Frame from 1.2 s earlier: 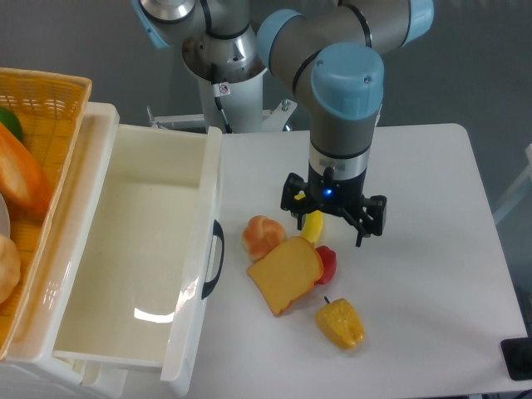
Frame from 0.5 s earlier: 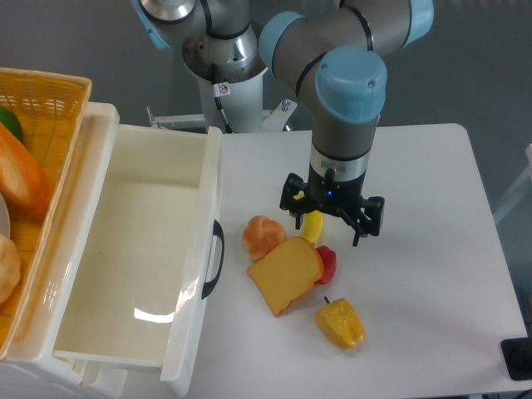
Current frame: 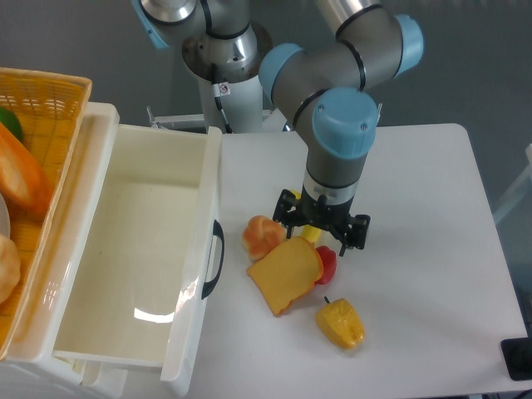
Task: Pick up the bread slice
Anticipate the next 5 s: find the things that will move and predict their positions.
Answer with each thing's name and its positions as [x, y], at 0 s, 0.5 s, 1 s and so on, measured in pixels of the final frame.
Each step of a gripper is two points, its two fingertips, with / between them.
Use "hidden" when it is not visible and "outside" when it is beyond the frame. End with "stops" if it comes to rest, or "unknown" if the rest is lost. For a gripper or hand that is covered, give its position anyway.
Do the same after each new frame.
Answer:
bread slice: [286, 274] [286, 274] [286, 274] [286, 274] [286, 274] [286, 274] [278, 277] [265, 281] [272, 287] [282, 287] [280, 267]
gripper: [341, 249]/[293, 233] [335, 258]/[289, 243] [335, 255]/[289, 246] [330, 249]/[286, 242] [330, 250]/[287, 243] [326, 252]/[283, 245] [308, 255]/[282, 251] [293, 254]/[293, 254] [295, 261]/[295, 261] [308, 256]/[308, 256] [311, 240]/[311, 240]

